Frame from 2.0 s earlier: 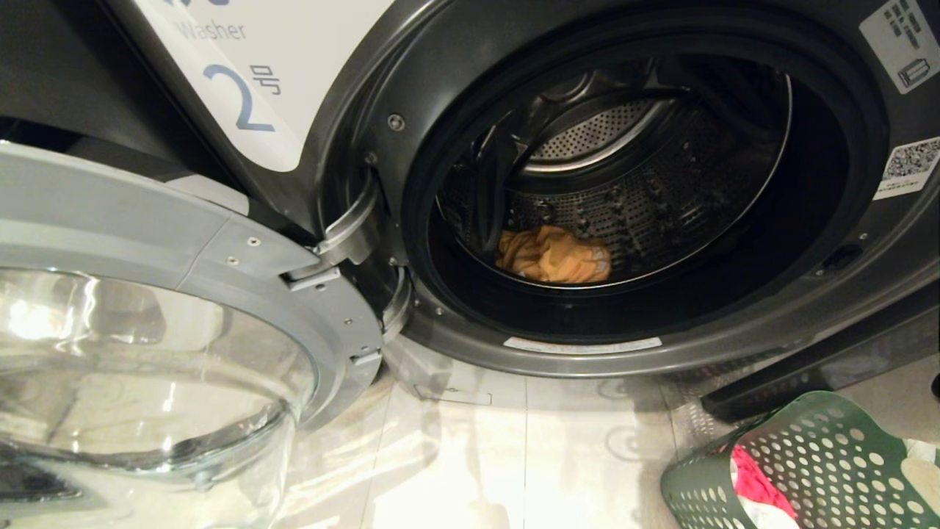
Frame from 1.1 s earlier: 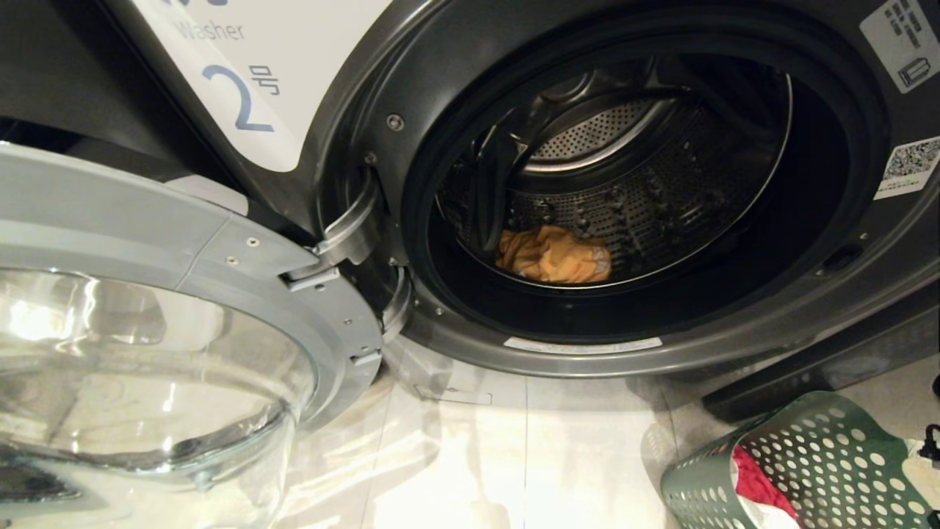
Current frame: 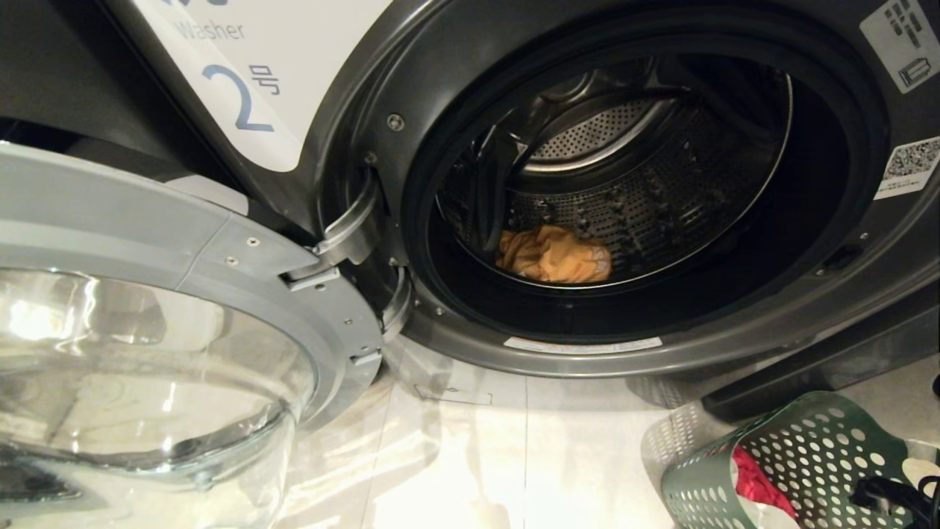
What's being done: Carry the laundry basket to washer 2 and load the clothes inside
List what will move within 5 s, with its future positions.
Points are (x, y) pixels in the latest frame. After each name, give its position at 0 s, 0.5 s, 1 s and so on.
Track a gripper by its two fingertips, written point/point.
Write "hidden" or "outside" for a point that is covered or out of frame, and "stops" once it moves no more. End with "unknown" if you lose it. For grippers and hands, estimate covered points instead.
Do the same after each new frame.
white printed T-shirt: (764, 514) (764, 514) (764, 514) (764, 514) (764, 514) (764, 514) (764, 514) (765, 510) (767, 502) (804, 503) (824, 468)
pink garment: (759, 483) (759, 483) (759, 483) (759, 483) (759, 483) (759, 483) (759, 483) (762, 482) (769, 480) (801, 488) (843, 434)
robot's right gripper: outside outside outside/(785, 495) (724, 520)/(751, 481) (710, 509)/(736, 471) (713, 514)/(740, 477) (721, 505)/(736, 486) (733, 500)/(735, 497) (768, 526)/(770, 523) outside outside

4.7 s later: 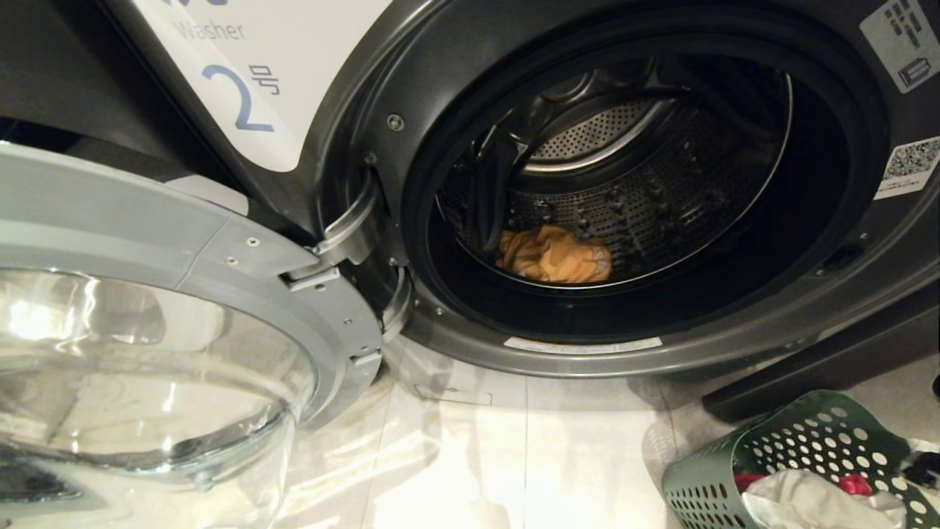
white printed T-shirt: (820, 504) (826, 451) (792, 416) (734, 436) (742, 410) (760, 381) (764, 441) (715, 466) (624, 431) (621, 388) (618, 346)
pink garment: (815, 492) (856, 405) (827, 343) (734, 344) (728, 300) (756, 264) (775, 334) (730, 374) (638, 357) (633, 335) (627, 313)
green laundry basket: (808, 485) (808, 485) (806, 485) (802, 485) (793, 482) (784, 479) (781, 478) (777, 477) (774, 476) stops
robot's right gripper: outside outside (840, 364)/(842, 357) (768, 390)/(767, 380) (779, 321)/(778, 312) (831, 243)/(829, 237) (860, 396)/(860, 388) (789, 416)/(792, 409) (622, 362)/(628, 359) (590, 254)/(596, 254) (586, 172)/(591, 172)

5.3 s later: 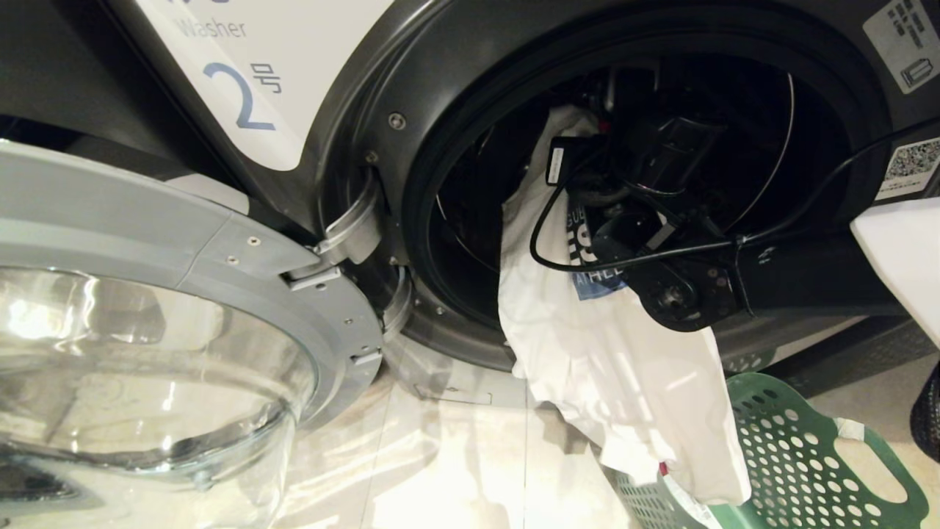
white printed T-shirt: (617, 323) (613, 327) (609, 331) (609, 334) (609, 338) (609, 341) (609, 341) (609, 340) (605, 337) (602, 334) (601, 330)
robot's right gripper: (586, 128)/(592, 129) (583, 108)/(589, 108) (578, 142)/(583, 142) (565, 162)/(595, 159) (560, 181)/(614, 175) (567, 290)/(638, 271) (624, 386)/(709, 352) (616, 370)/(694, 344) (604, 389)/(675, 367) (584, 366)/(651, 351) (590, 361)/(655, 348)

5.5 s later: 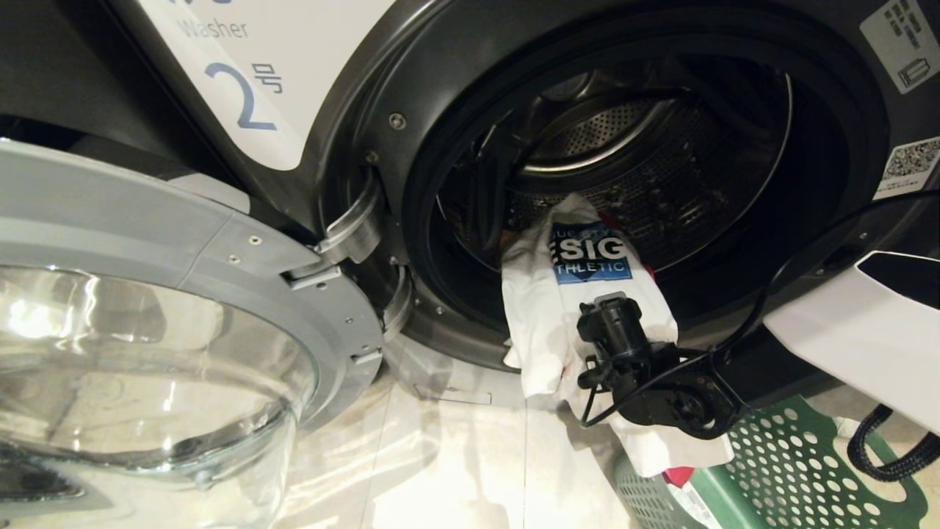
white printed T-shirt: (599, 326) (602, 329) (593, 319) (573, 296) (560, 254) (559, 190) (565, 187) (560, 202) (555, 223) stops
pink garment: (639, 382) (605, 361) (609, 354) (603, 319) (590, 280) (576, 217) hidden hidden hidden hidden hidden
robot's right gripper: (608, 356)/(645, 349) (636, 368)/(650, 366) (649, 342)/(665, 339) (613, 246)/(630, 245) (591, 188)/(605, 187) (583, 113)/(598, 111) (592, 133)/(609, 130) (572, 156)/(621, 145) (550, 249)/(606, 242) (560, 276)/(627, 271) (595, 333)/(672, 320)

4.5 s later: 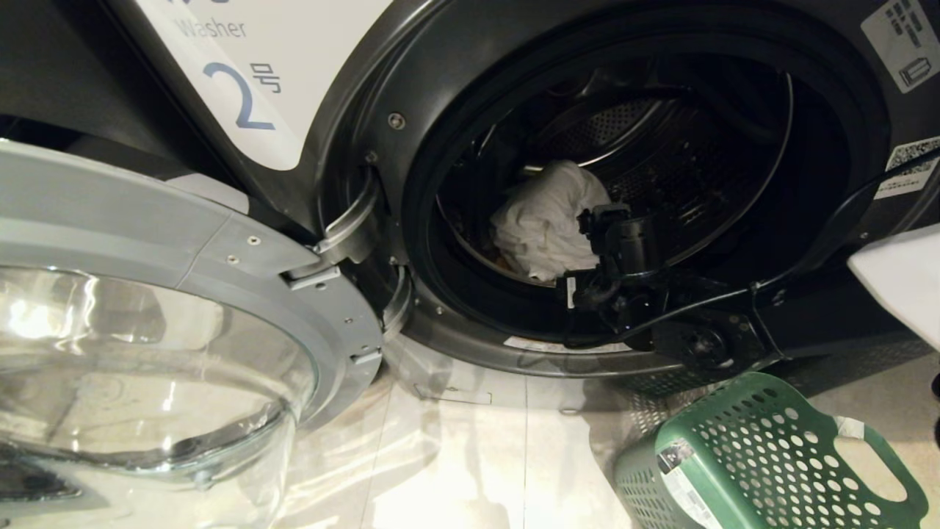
white printed T-shirt: (555, 223) (555, 223) (555, 223) (555, 223) (555, 223) (555, 223) (555, 223) (555, 223) (555, 223) (554, 228) (550, 252)
robot's right gripper: (559, 274)/(625, 270) (590, 329)/(670, 316) (713, 395)/(728, 391) outside outside outside outside outside outside stops

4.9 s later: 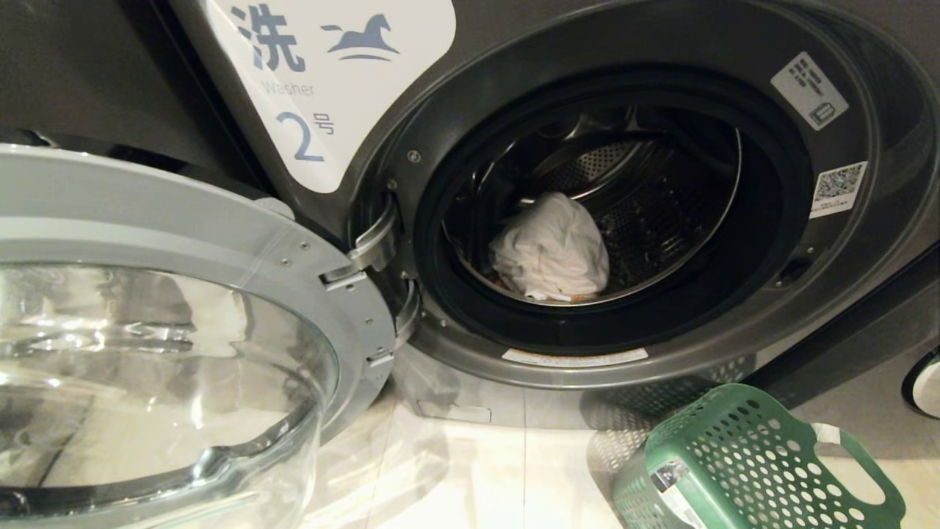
white printed T-shirt: (551, 250) (548, 263) (545, 277) (542, 285) (540, 267) (539, 244) (538, 235) stops
green laundry basket: (754, 482) (748, 488) (742, 495) (736, 496) (730, 474) (721, 449) (714, 433) stops

